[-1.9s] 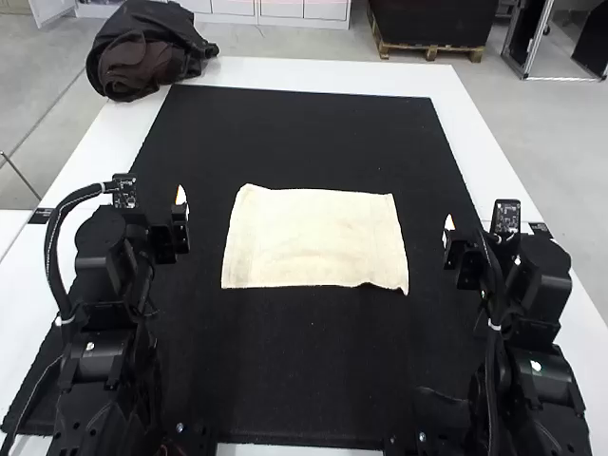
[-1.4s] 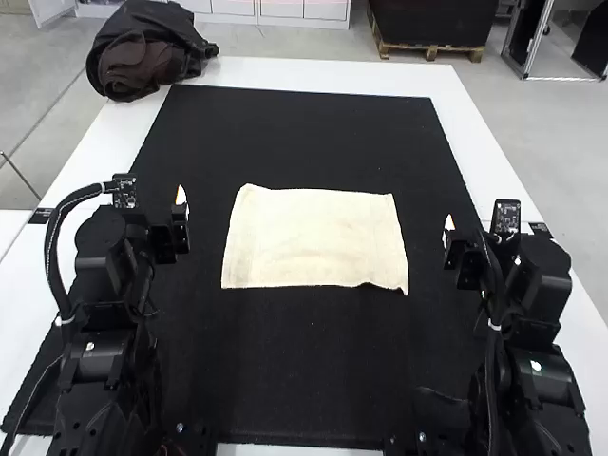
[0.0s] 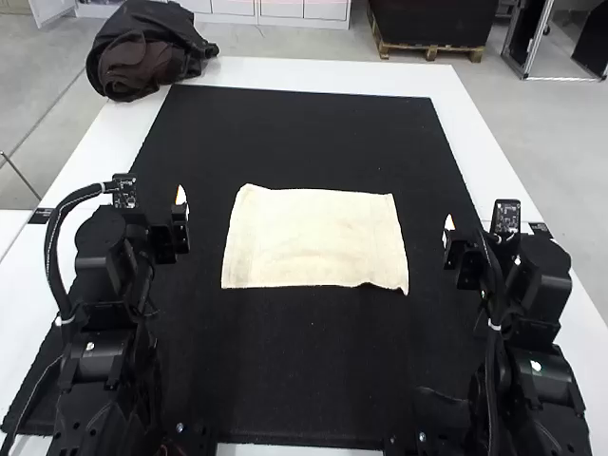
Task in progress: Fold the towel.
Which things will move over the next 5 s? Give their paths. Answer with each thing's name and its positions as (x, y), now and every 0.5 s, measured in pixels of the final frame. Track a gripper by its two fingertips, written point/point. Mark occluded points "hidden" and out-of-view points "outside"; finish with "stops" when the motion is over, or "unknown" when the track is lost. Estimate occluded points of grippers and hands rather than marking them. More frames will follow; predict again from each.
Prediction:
robot's left gripper: (132, 196)/(181, 191) (132, 196)/(181, 191) (132, 196)/(181, 191) (132, 196)/(181, 190) (131, 194)/(181, 191) (102, 131)/(160, 130) (131, 80)/(180, 81) (163, 163)/(203, 158) (193, 200)/(229, 199) (212, 191)/(245, 193) (214, 183)/(246, 187)
robot's right gripper: (453, 217)/(502, 214) (453, 217)/(502, 214) (453, 217)/(502, 214) (453, 217)/(502, 214) (454, 216)/(502, 213) (480, 158)/(538, 154) (466, 101)/(512, 104) (440, 184)/(478, 190) (422, 197)/(458, 201) (398, 190)/(431, 192) (387, 200)/(418, 201)

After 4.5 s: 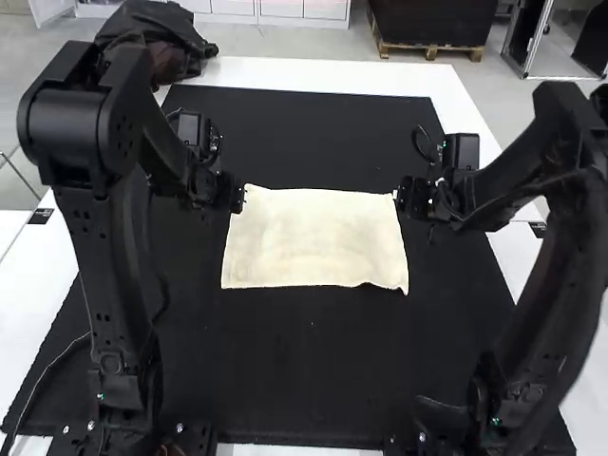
robot's left gripper: (212, 191)/(245, 193) (214, 183)/(246, 187) (216, 194)/(248, 198) (220, 194)/(252, 198) (223, 203)/(250, 206) (239, 205)/(239, 205) (240, 204)/(240, 204) (241, 202)/(241, 202) (240, 192)/(240, 192) (237, 192)/(237, 192) (232, 190)/(232, 190)
robot's right gripper: (398, 190)/(431, 192) (387, 200)/(418, 201) (385, 206)/(415, 207) (382, 201)/(411, 202) (382, 204)/(410, 203) (387, 207)/(394, 206) (390, 205)/(390, 205) (391, 204)/(391, 204) (400, 190)/(400, 190) (406, 189)/(406, 189) (405, 197)/(405, 197)

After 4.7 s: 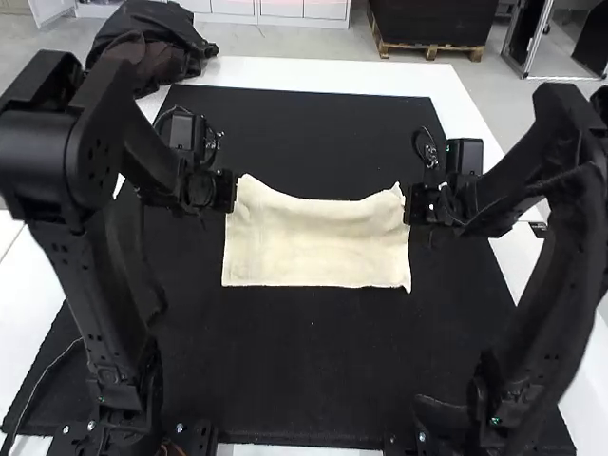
cream towel: (316, 239) (316, 249) (316, 258) (315, 264) (315, 267) (315, 267) (315, 266) (317, 266) (317, 266) (311, 265) (298, 264)
robot's left gripper: (235, 190)/(235, 190) (231, 190)/(231, 190) (224, 225)/(224, 225) (220, 247)/(220, 247) (199, 248)/(235, 256) (199, 242)/(236, 249) (199, 232)/(236, 240) (184, 197)/(222, 202) (161, 200)/(201, 200) stops
robot's right gripper: (406, 193)/(406, 193) (405, 204)/(405, 204) (405, 228)/(405, 228) (404, 256)/(404, 256) (398, 267)/(417, 262) (397, 262)/(422, 255) (396, 266)/(420, 259) (407, 262)/(407, 262) (419, 251)/(419, 251) (379, 235)/(380, 235) (322, 231)/(322, 231)

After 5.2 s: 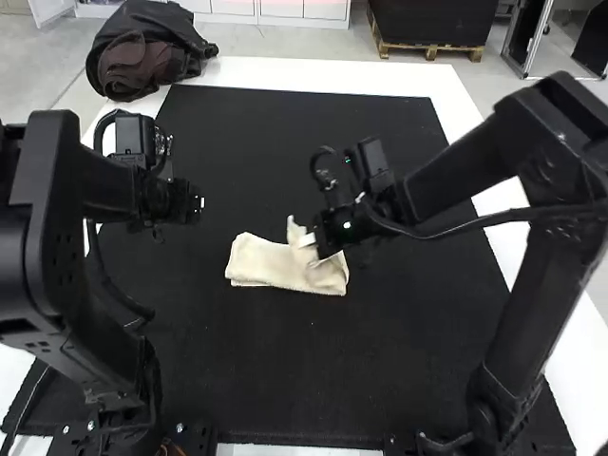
cream towel: (291, 264) (278, 263) (273, 260) stops
robot's left gripper: (161, 197)/(201, 198) (161, 200)/(201, 201) (161, 199)/(201, 200) (161, 198)/(201, 199) (161, 197)/(201, 198) (161, 195)/(201, 195) (161, 195)/(201, 195) (162, 195)/(202, 195) (161, 183)/(201, 183) (143, 68)/(189, 66) outside
robot's right gripper: (301, 235)/(301, 235) (263, 239)/(263, 239) (250, 230)/(250, 230) (238, 232)/(256, 219) (270, 182)/(270, 182) (279, 219)/(279, 219) (273, 241)/(273, 241) (265, 262)/(265, 262) (265, 248)/(265, 248) (343, 41)/(343, 41) outside

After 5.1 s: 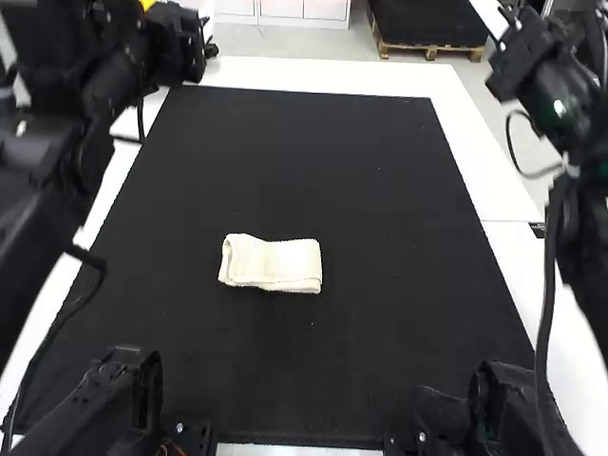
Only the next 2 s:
robot's left gripper: outside/(210, 5) (100, 4)/(169, 17) (120, 77)/(185, 96) (153, 148)/(205, 162) (173, 189)/(218, 206)
robot's right gripper: outside (527, 31)/(527, 31) (485, 87)/(538, 74) (461, 177)/(510, 170) (447, 220)/(495, 208)

